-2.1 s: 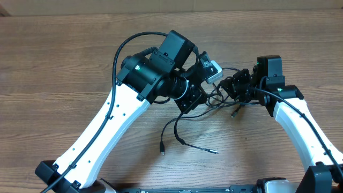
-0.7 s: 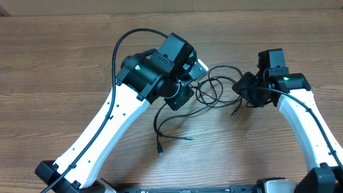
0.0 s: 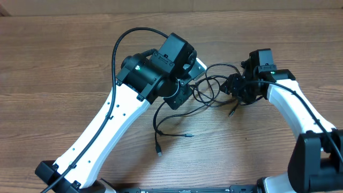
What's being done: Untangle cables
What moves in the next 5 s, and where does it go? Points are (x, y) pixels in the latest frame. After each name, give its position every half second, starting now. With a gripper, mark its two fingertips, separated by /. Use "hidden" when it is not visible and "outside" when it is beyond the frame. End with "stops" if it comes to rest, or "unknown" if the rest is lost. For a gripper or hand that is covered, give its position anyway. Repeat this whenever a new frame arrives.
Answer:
black cable 1: (198, 106) (198, 106) (198, 106) (199, 103) (201, 98) (204, 101) (205, 102) (205, 102) (205, 102) (201, 98) (197, 96)
black cable 2: (196, 100) (196, 100) (196, 100) (197, 97) (199, 94) (202, 96) (204, 96) (204, 96) (204, 96) (204, 95) (203, 93)
black cable 3: (202, 100) (202, 100) (202, 100) (202, 96) (204, 90) (205, 89) (207, 89) (207, 89) (207, 89) (207, 90) (203, 90)
robot's left gripper: (180, 92)/(180, 92) (180, 92)/(181, 92) (180, 92)/(180, 92) (180, 92)/(181, 92) (179, 92)/(182, 95) (176, 82)/(186, 90) (192, 57)/(204, 63) (210, 67)/(217, 72) (220, 64)/(222, 66) (217, 66)/(217, 66) (175, 54)/(175, 54)
robot's right gripper: (222, 89)/(232, 94) (216, 84)/(225, 88) (213, 84)/(223, 89) (216, 92)/(216, 92) (225, 59)/(225, 59) (225, 58)/(225, 58) (228, 63)/(228, 63) (227, 64)/(227, 64) (227, 64)/(227, 64) (237, 65)/(237, 65) (287, 72)/(287, 72)

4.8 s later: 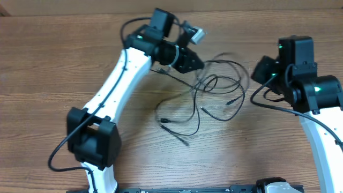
black cable 1: (199, 96) (194, 96) (189, 96) (187, 95) (187, 94) (188, 92) (191, 90) (193, 90) (207, 89) (218, 90) (221, 93)
black cable 2: (205, 94) (201, 92) (196, 91) (194, 90) (194, 89) (193, 89) (195, 86) (195, 86) (209, 82) (220, 77) (223, 74)
black cable 3: (206, 90) (200, 90) (194, 91) (190, 91) (190, 90) (189, 89) (190, 86) (190, 88) (200, 86) (209, 83) (211, 80)
robot's left gripper: (201, 65)/(201, 65) (165, 48)/(166, 48) (187, 59)/(187, 59) (187, 59)/(187, 59) (187, 58)/(187, 58) (187, 58)/(187, 58) (187, 58)/(187, 58) (183, 61)/(184, 61) (144, 61)/(144, 61) (131, 56)/(131, 56) (158, 61)/(158, 61)
robot's right gripper: (262, 70)/(262, 70) (281, 67)/(284, 68) (228, 65)/(237, 68) (207, 70)/(216, 70) (205, 65)/(215, 63) (198, 58)/(207, 59) (197, 49)/(201, 52) (200, 60)/(200, 60) (249, 81)/(249, 81) (265, 55)/(265, 55) (233, 56)/(237, 57)

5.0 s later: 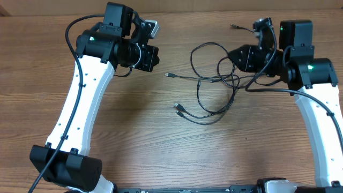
black cable 1: (221, 93) (228, 100) stops
black cable 2: (223, 74) (223, 74) (223, 74) (223, 74) (219, 68) (192, 62) (151, 59) (144, 61) stops
black cable 3: (211, 80) (211, 80) (211, 80) (211, 80) (206, 74) (181, 66) (147, 66) (141, 71) stops
robot's left gripper: (158, 61)/(158, 61) (184, 61)/(200, 70) (228, 75)/(241, 89) (230, 91)/(242, 105) (225, 103)/(226, 103) (173, 74)/(174, 74) (130, 74)/(130, 74) (132, 74)/(132, 74) stops
robot's right gripper: (233, 56)/(237, 57) (278, 69)/(296, 81) (285, 71)/(307, 91) (283, 73)/(306, 93) (283, 74)/(306, 95) (284, 77)/(307, 98) (274, 92)/(299, 111) (264, 106)/(285, 125) (256, 113)/(267, 129) (262, 116)/(264, 121) (263, 119)/(263, 119)

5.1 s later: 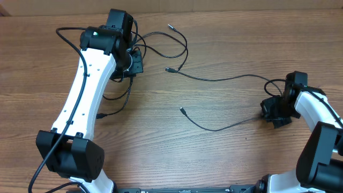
black cable 1: (230, 99) (265, 86) (297, 93) (308, 93) (310, 96) stops
robot's right gripper: (263, 117)/(263, 117) (340, 71)/(340, 71) outside outside outside (342, 55)/outside (291, 61)/(310, 80) (266, 73)/(281, 93) (258, 76)/(268, 97) (259, 80)/(267, 98) (260, 93)/(263, 99)

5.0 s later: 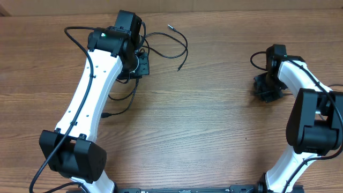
black cable 1: (311, 98) (324, 99) (329, 100) stops
black cable 2: (146, 62) (146, 62) (146, 62) (146, 62) (169, 64) (195, 78) (195, 78) (195, 78) (193, 81) (210, 64) (232, 42)
black cable 3: (145, 71) (145, 71) (145, 71) (144, 71) (168, 68) (192, 78) (192, 78) (191, 78) (191, 78) (199, 73) (208, 66)
robot's left gripper: (139, 74)/(139, 74) (139, 74)/(139, 74) (139, 75)/(139, 75) (139, 76)/(139, 76) (178, 72)/(186, 75) (140, 71)/(166, 75) (127, 72)/(154, 69) (109, 76)/(136, 68) (106, 79)/(133, 69) stops
robot's right gripper: (260, 93)/(263, 99) (272, 99)/(272, 99) outside outside (288, 61)/(305, 79) (243, 71)/(266, 80) (211, 79)/(234, 80) (185, 78)/(207, 73) (194, 79)/(194, 79) (191, 11)/(191, 11) outside

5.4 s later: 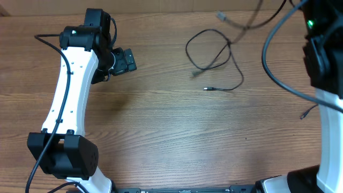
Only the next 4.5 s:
black cable 2: (249, 24) (259, 34) (281, 51) (309, 71) (317, 80) (326, 88) (322, 86) (318, 84) stops
black cable 3: (215, 60) (219, 59) (223, 58) stops
robot's right gripper: outside outside outside outside outside outside outside outside (286, 37)/(303, 48) (248, 37)/(269, 40)

